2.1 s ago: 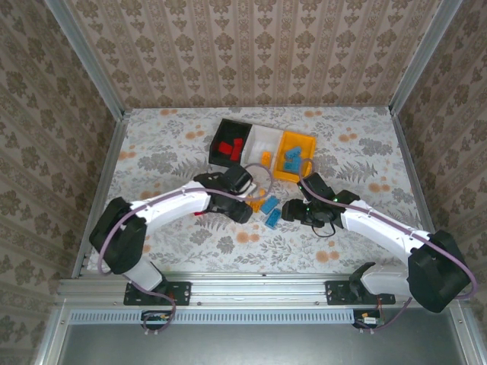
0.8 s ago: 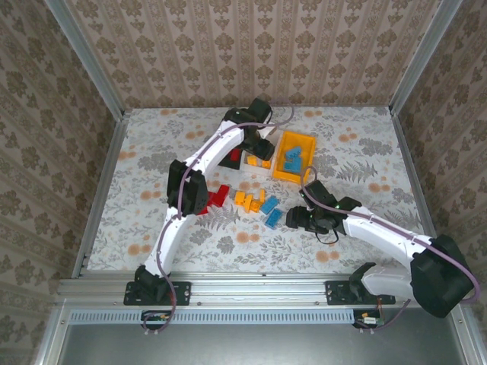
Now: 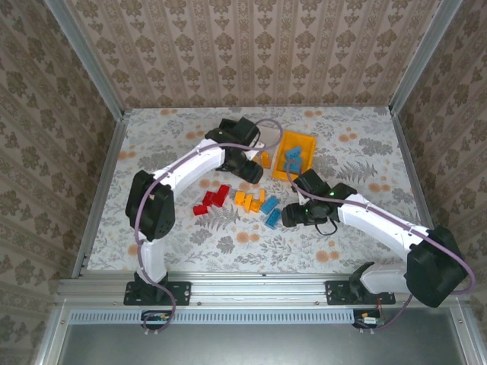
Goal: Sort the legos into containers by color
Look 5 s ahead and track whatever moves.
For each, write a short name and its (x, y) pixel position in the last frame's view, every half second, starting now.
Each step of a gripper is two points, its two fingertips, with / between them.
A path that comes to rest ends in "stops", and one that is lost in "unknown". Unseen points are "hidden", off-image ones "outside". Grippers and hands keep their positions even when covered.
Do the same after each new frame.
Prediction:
orange lego brick: (240, 198) (240, 198) (240, 198) (240, 198) (240, 198) hidden hidden hidden (253, 134) (258, 138) (263, 143)
red lego brick: (223, 191) (223, 191) (223, 191) (223, 191) (223, 191) (215, 191) (210, 192) stops
robot's left gripper: (241, 170)/(255, 178) (237, 187)/(250, 194) (236, 192)/(248, 198) (232, 190)/(245, 196) (234, 192)/(246, 196) (229, 196)/(241, 200) (227, 200)/(237, 204) (229, 197)/(236, 200) (235, 151)/(243, 154) (248, 148)/(256, 152) (242, 150)/(254, 155)
robot's right gripper: (287, 220)/(305, 218) (293, 229)/(312, 228) (295, 224)/(314, 226) (294, 223)/(312, 226) (293, 224)/(312, 227) (292, 222)/(310, 224) (290, 221)/(309, 224) (290, 223)/(308, 225) (288, 222)/(306, 225) (289, 221)/(307, 224) (281, 222)/(300, 224)

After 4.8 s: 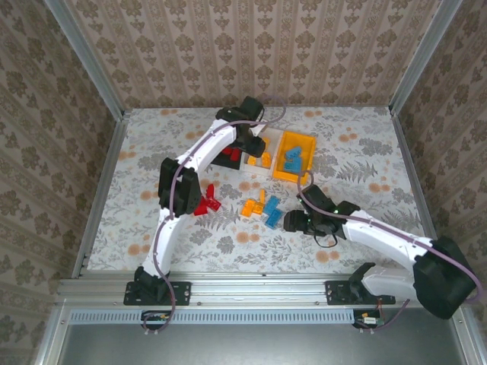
blue lego brick: (273, 218) (273, 218) hidden hidden hidden hidden hidden hidden hidden (289, 163) hidden
robot's left gripper: (247, 148)/(258, 153) (225, 151)/(239, 157) (208, 171)/(223, 176) (205, 175)/(220, 180) (204, 178)/(220, 183) (204, 179)/(221, 184) (204, 185)/(221, 189) (204, 186)/(222, 190) (200, 185)/(219, 189) (195, 186)/(215, 190) (193, 189)/(214, 191)
robot's right gripper: (288, 224)/(306, 226) (271, 221)/(289, 222) (260, 224)/(279, 223) (272, 225)/(289, 224) (276, 225)/(290, 225) (280, 223)/(289, 222) (285, 207)/(293, 207) (289, 180)/(297, 181) (288, 163)/(296, 164) (283, 155)/(298, 157) (270, 196)/(289, 196)

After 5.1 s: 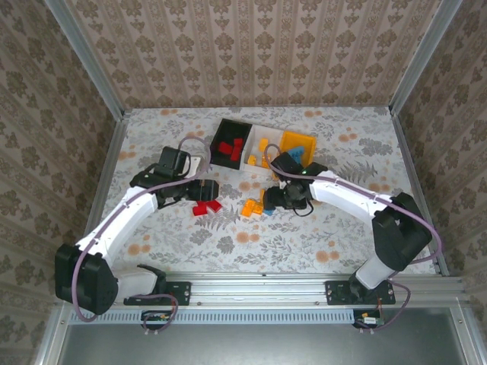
blue lego brick: (271, 205) (271, 205) (272, 206) (273, 208) (275, 209) (276, 208) hidden hidden (295, 158) hidden hidden
robot's left gripper: (194, 189)/(215, 191) (189, 188)/(211, 189) (188, 191)/(210, 192) (188, 192)/(210, 193) (187, 193)/(209, 193) (186, 193)/(208, 193) stops
robot's right gripper: (269, 205)/(289, 205) (261, 206)/(281, 205) (263, 201)/(282, 200) (268, 205)/(284, 204) (267, 212)/(284, 210) (270, 211)/(280, 210) (284, 179)/(294, 179) (293, 151)/(303, 151) (287, 148)/(303, 147) (279, 162)/(296, 162) (258, 199)/(274, 197)

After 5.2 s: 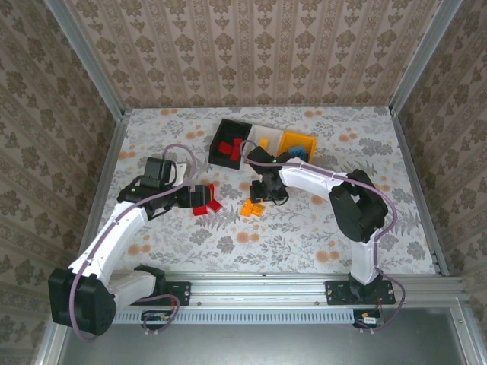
robot's left gripper: (184, 196)/(207, 195) (184, 196)/(207, 195) (184, 196)/(207, 195) (185, 198)/(209, 197) (190, 205)/(213, 204) (193, 207)/(216, 207) (207, 202)/(230, 205) (217, 200)/(239, 207) (231, 203)/(252, 212) (234, 208)/(254, 217) (233, 206)/(253, 216)
robot's right gripper: (257, 200)/(271, 198) (258, 199)/(266, 198) (260, 188)/(264, 187) (262, 124)/(267, 124) (262, 140)/(267, 140) (255, 143)/(267, 143) (265, 164)/(279, 164) (281, 189)/(295, 190) (281, 200)/(294, 200) stops

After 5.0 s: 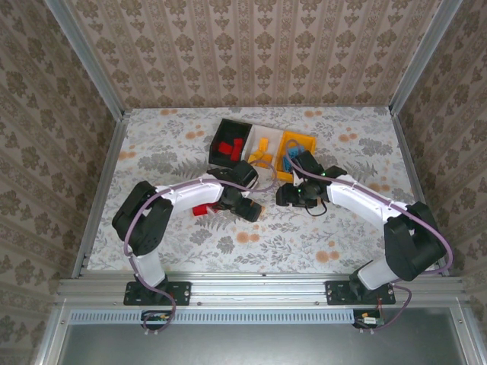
robot's left gripper: (233, 206)/(253, 216) (236, 207)/(250, 214) (240, 207)/(247, 210) (238, 178)/(245, 180) (255, 150)/(262, 152) (249, 148)/(263, 152) (199, 173)/(215, 176) (181, 197)/(198, 198) stops
robot's right gripper: (280, 201)/(295, 202) (281, 202)/(295, 204) (281, 200)/(295, 202) (286, 202)/(301, 204) (302, 217)/(318, 220) (302, 218)/(318, 221) (268, 204)/(286, 205) (249, 205)/(268, 204) (253, 212)/(270, 211) (254, 214)/(270, 212) (256, 210)/(267, 209)

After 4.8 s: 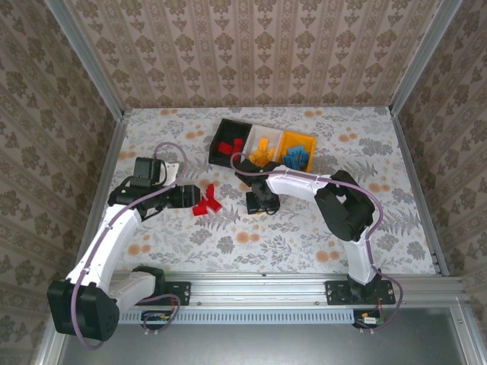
square orange lego brick: (259, 209) hidden hidden hidden hidden (271, 145) stops
red lego brick: (200, 210) (200, 210) (200, 210) (200, 210) (200, 210) hidden hidden (200, 210) hidden hidden (240, 140)
robot's left gripper: (181, 196)/(198, 195) (182, 196)/(199, 195) (181, 196)/(198, 195) (180, 198)/(197, 196) (186, 207)/(202, 206) (186, 215)/(206, 214) (191, 216)/(209, 215) (196, 210)/(207, 209) (202, 156)/(214, 157) (222, 131)/(233, 132) (216, 139)/(233, 141)
robot's right gripper: (255, 211)/(268, 209) (258, 204)/(269, 202) (260, 155)/(271, 155) (258, 136)/(274, 136) (269, 172)/(286, 172) (276, 197)/(293, 197) (276, 196)/(293, 197) (277, 198)/(294, 199) (275, 198)/(291, 199) (284, 213)/(301, 214) (291, 219)/(309, 221)

